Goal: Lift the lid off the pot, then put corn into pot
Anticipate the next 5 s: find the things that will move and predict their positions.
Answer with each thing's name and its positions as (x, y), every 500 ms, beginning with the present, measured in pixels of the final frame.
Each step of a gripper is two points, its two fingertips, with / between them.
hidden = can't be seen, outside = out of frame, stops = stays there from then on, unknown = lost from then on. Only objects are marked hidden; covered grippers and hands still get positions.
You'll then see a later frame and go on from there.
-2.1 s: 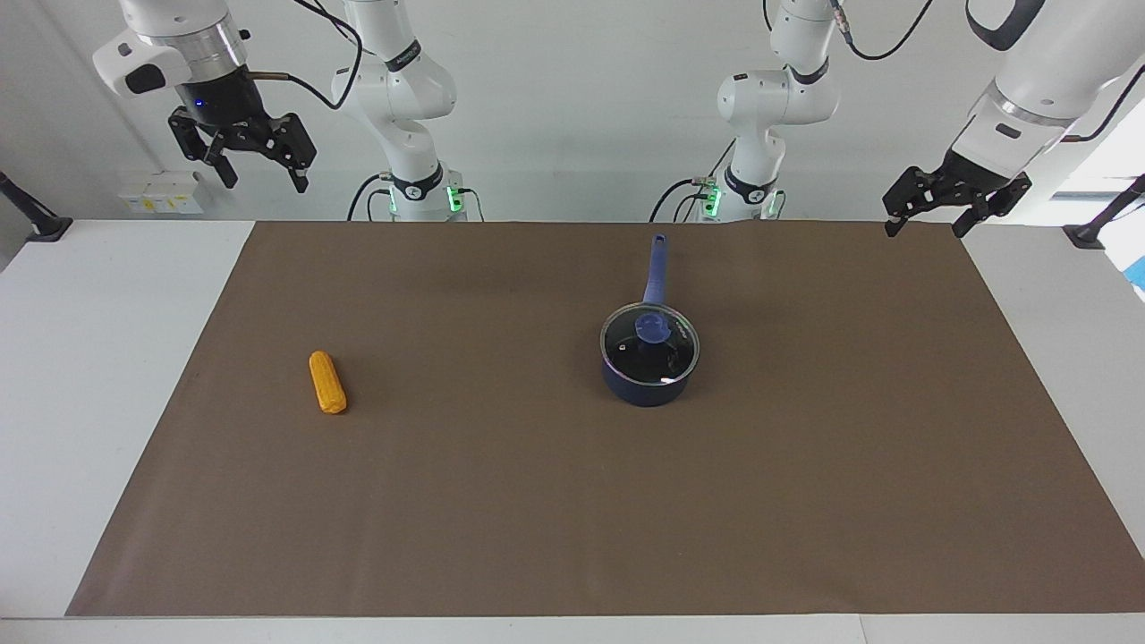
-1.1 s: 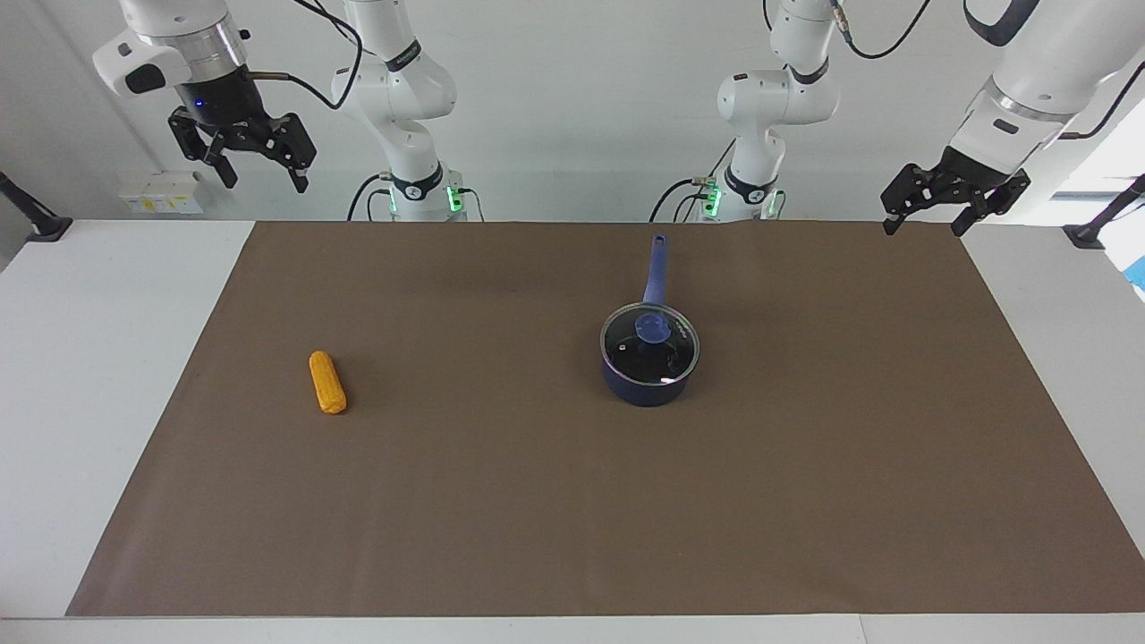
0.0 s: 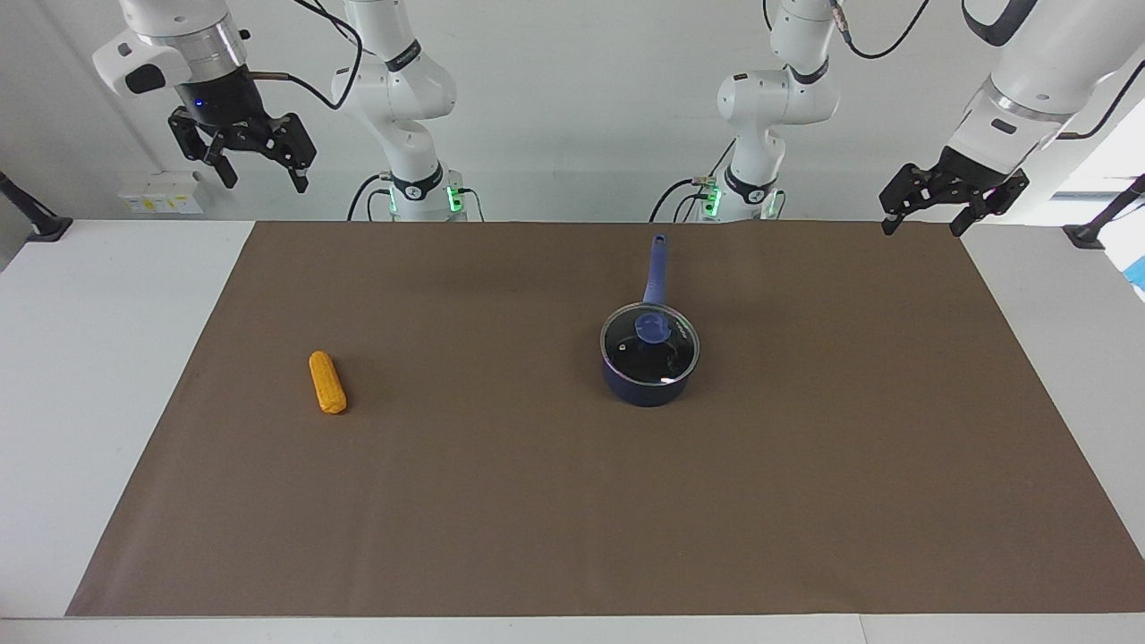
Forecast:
robot's left gripper: (889, 229)/(953, 230) (855, 233)/(918, 237) (800, 254)/(861, 259) (739, 277)/(798, 281) (673, 305)/(727, 307) (625, 324)/(676, 323) (624, 330)/(673, 328) (628, 332)/(677, 329) (637, 335)/(668, 334) (636, 336)/(667, 335) (653, 329)/(685, 327)

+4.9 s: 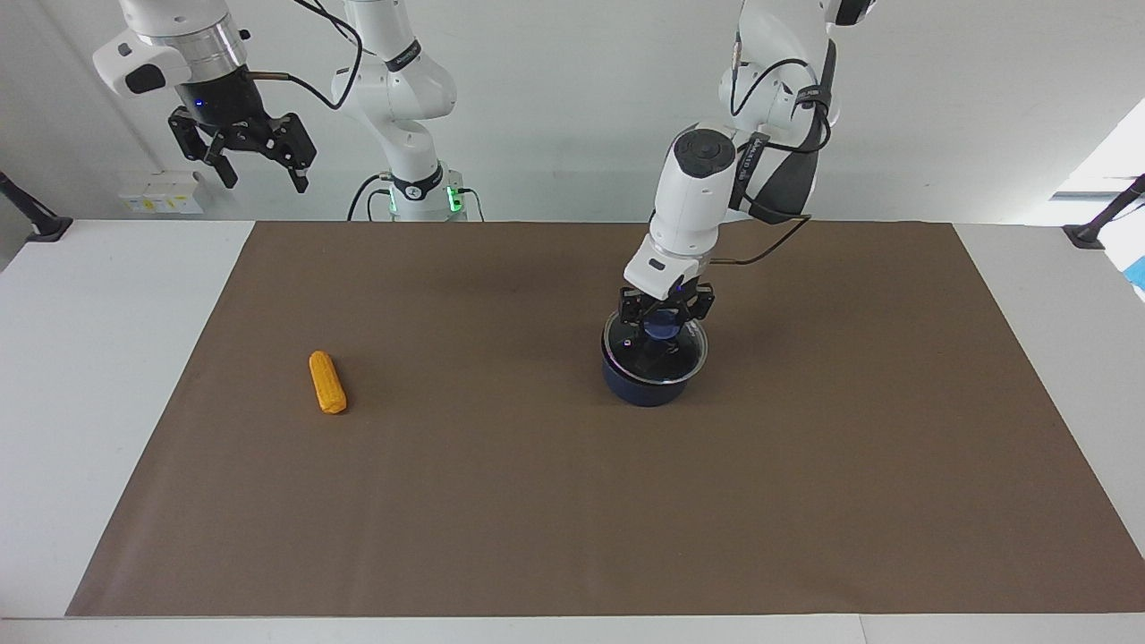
glass lid with blue knob: (655, 343) (719, 341) (808, 349) (867, 362) (875, 373) (868, 377) stops
robot's left gripper: (643, 332)/(674, 330) (702, 328)/(736, 327) (801, 337)/(836, 340) (868, 354)/(901, 360) (867, 365)/(898, 371) (856, 367)/(886, 373) (861, 370)/(914, 376) (868, 350)/(923, 349) (885, 306)/(943, 305) (890, 280)/(949, 279) (894, 248)/(954, 248)
robot's right gripper: (234, 183)/(300, 188) (234, 183)/(300, 188) (234, 183)/(300, 188) (234, 183)/(300, 188) (234, 183)/(300, 188) (234, 183)/(300, 188) (237, 220)/(306, 217) (258, 343)/(318, 330) (280, 374)/(332, 357) (289, 385)/(338, 366) (302, 389)/(335, 376)

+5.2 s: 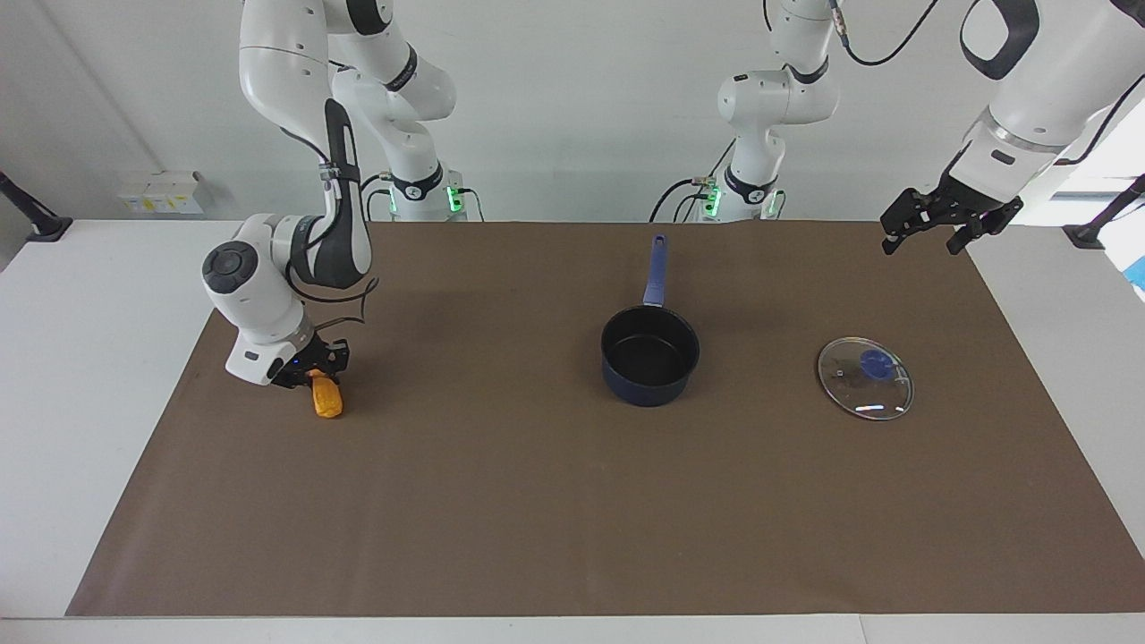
yellow corn cob: (324, 388) (325, 391) (357, 363) (446, 336) (539, 305) (618, 321) (640, 342) (646, 352) (642, 354) (634, 361) (646, 363)
robot's right gripper: (314, 387)/(334, 380) (318, 389)/(337, 382) (333, 354)/(354, 350) (443, 330)/(464, 328) (533, 300)/(554, 300) (611, 316)/(632, 316) (635, 349)/(655, 350) (639, 346)/(658, 348) (635, 347)/(655, 348) (619, 342)/(668, 346) (544, 346)/(600, 349)

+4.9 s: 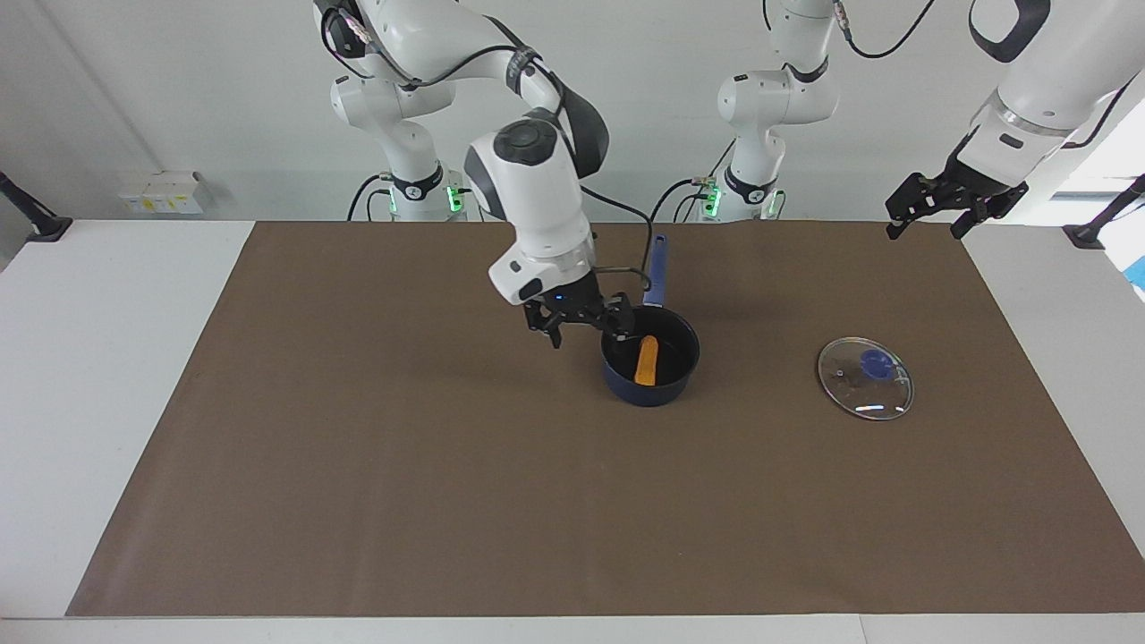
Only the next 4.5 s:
robot's right gripper: (561, 346)/(616, 349) (431, 351)/(490, 351) (368, 286)/(432, 289) (335, 202)/(401, 207) (244, 143)/(308, 152) (240, 178)/(303, 184) (241, 184)/(304, 191) stops

